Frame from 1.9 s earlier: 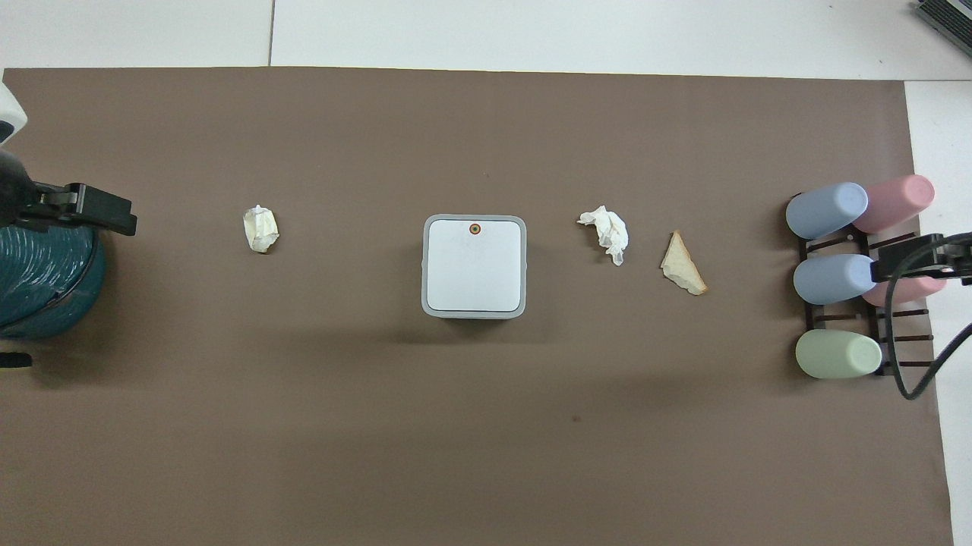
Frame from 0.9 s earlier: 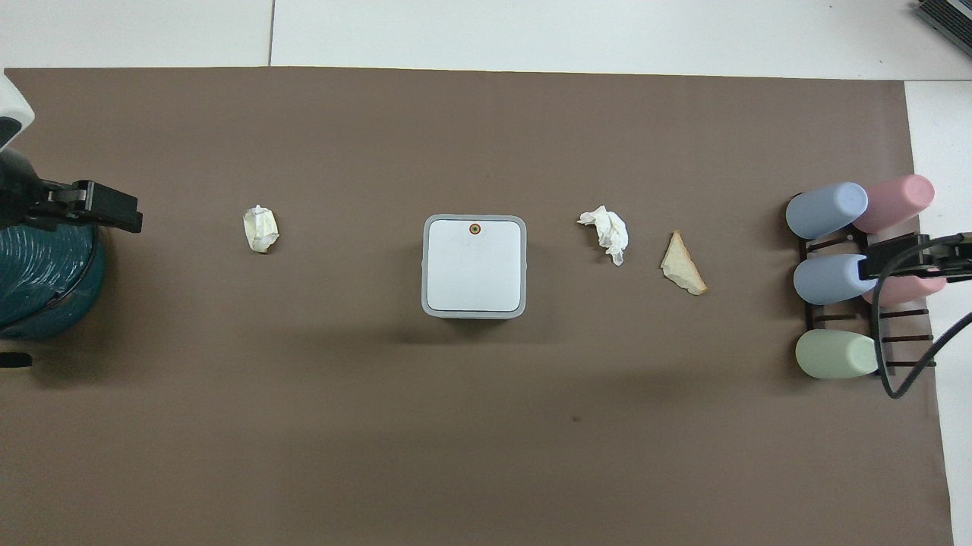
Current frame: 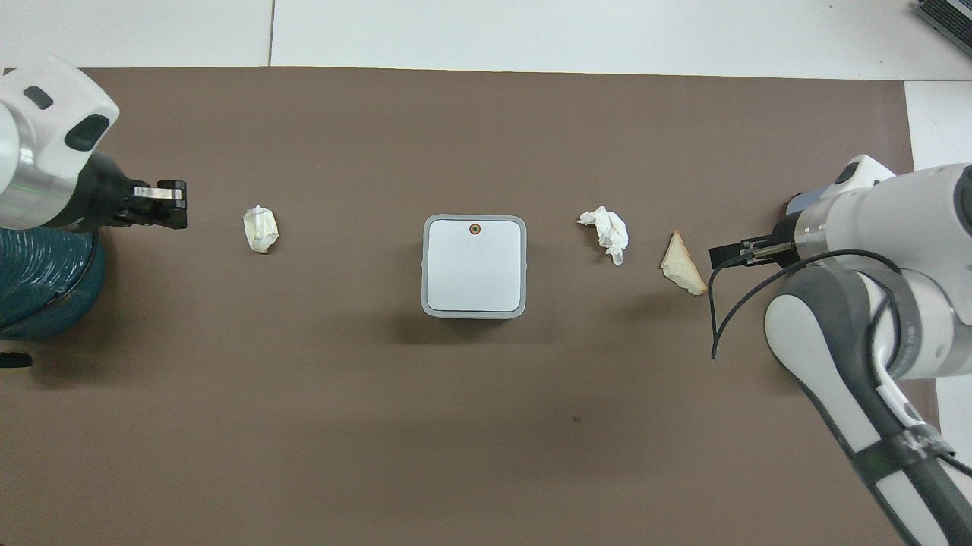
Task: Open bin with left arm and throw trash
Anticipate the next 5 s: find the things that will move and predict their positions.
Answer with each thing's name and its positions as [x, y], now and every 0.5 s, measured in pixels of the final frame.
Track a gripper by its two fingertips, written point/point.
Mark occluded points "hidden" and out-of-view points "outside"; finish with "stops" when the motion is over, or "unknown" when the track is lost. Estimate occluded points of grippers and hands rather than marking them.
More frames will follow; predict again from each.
white bin lid: [474, 265] [474, 265] [474, 265] [474, 265] [474, 265] [474, 265] [474, 265] [474, 265] [474, 278] [474, 297] [474, 297]
triangular bread piece: [682, 265] [682, 265] [682, 265] [681, 260] [683, 242] [697, 223] [718, 213] [720, 212] [702, 211] [642, 210] [544, 215]
robot's left gripper: [181, 217]/[180, 217] [338, 206]/[337, 206] [413, 201]/[412, 201] [461, 229]/[460, 229] [467, 240]/[466, 241] [471, 244]/[471, 244] [471, 244]/[471, 245] [471, 245]/[471, 245] [444, 231]/[443, 231] [354, 210]/[353, 210] [274, 193]/[259, 197]
robot's right gripper: [772, 248]/[714, 258] [738, 248]/[691, 268] [722, 258]/[688, 279] [701, 263]/[678, 279] [687, 264]/[675, 269] [703, 233]/[696, 235] [731, 235]/[722, 235] [717, 236]/[709, 235] [703, 233]/[694, 232] [647, 226]/[638, 224] [537, 234]/[529, 234]

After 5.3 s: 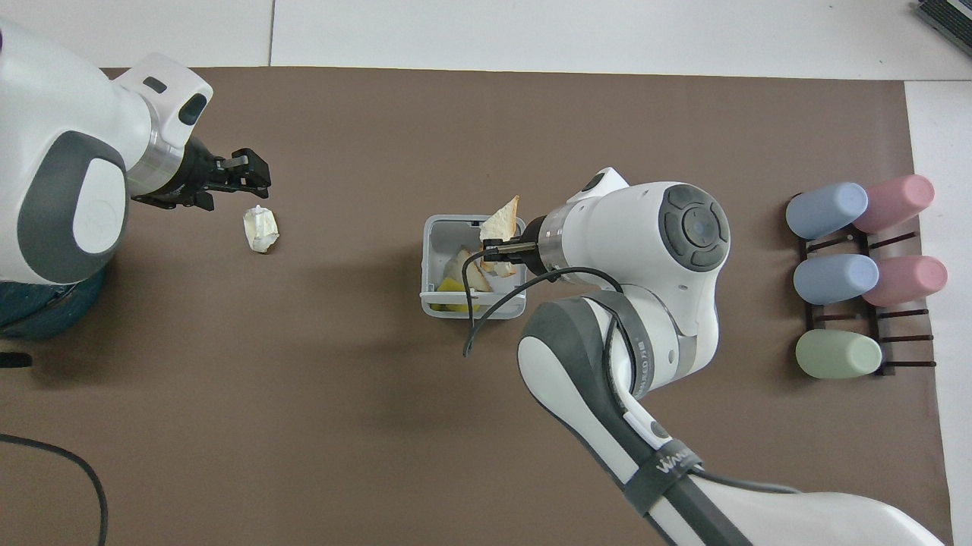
triangular bread piece: [500, 235] [479, 244] [457, 255] [441, 263] [440, 264] [440, 264] [440, 264] hidden [440, 264] stops
small white paper wad: [261, 229] [261, 229] [262, 230] [265, 230] [277, 219] [338, 219] [455, 251] [485, 262] [481, 255] stops
crumpled white tissue: hidden hidden hidden hidden [606, 232] [606, 232] [606, 232] [609, 232] [623, 219] [608, 211] [531, 230]
robot's left gripper: [261, 189]/[211, 200] [259, 207]/[214, 218] [279, 215]/[240, 223] [275, 217]/[256, 221] [263, 207]/[262, 208] [341, 197]/[339, 197] [451, 236]/[450, 236] [488, 251]/[460, 255] [437, 215]/[388, 226] [209, 176]/[156, 188] [129, 209]/[69, 216]
robot's right gripper: [506, 253]/[498, 253] [477, 264]/[470, 264] [491, 268]/[455, 265] [513, 251]/[457, 245] [631, 201]/[575, 183] [645, 229]/[597, 203] [625, 241]/[582, 212] [619, 234]/[594, 217] [621, 219]/[617, 217] [624, 205]/[620, 203] [529, 224]/[525, 221]

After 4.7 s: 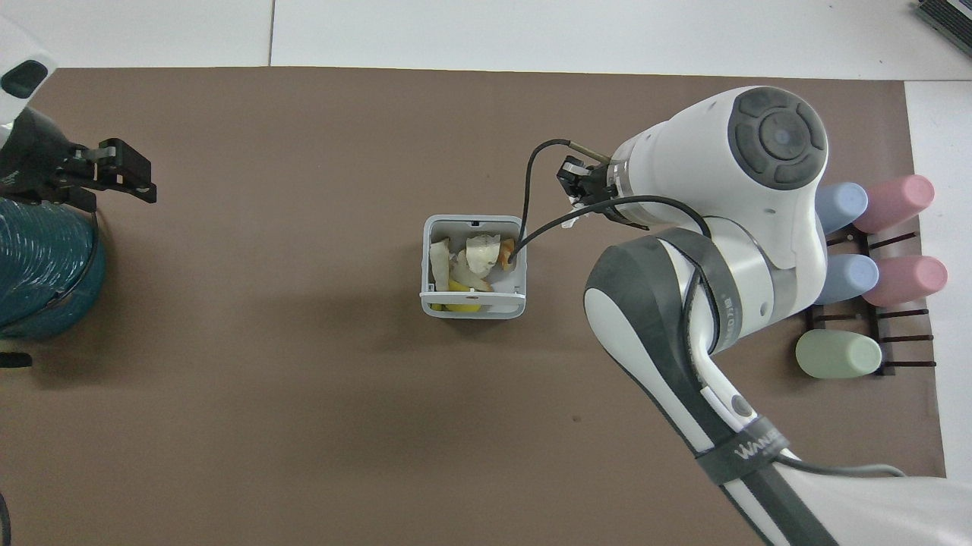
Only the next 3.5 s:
crumpled white tissue: [586, 209] [492, 245] [475, 262] [473, 257] stops
robot's left gripper: [147, 193]/[90, 202] [131, 217]/[69, 223] [133, 199]/[53, 206] [126, 190]/[45, 197] [120, 189]/[37, 195] [118, 185]/[35, 185] stops
robot's right gripper: [581, 203]/[577, 201] [490, 244]/[485, 242] [476, 260]/[472, 258] [493, 265]/[455, 242] [553, 223]/[494, 205] [723, 172]/[656, 164] [877, 205]/[796, 197] [933, 249]/[850, 243]

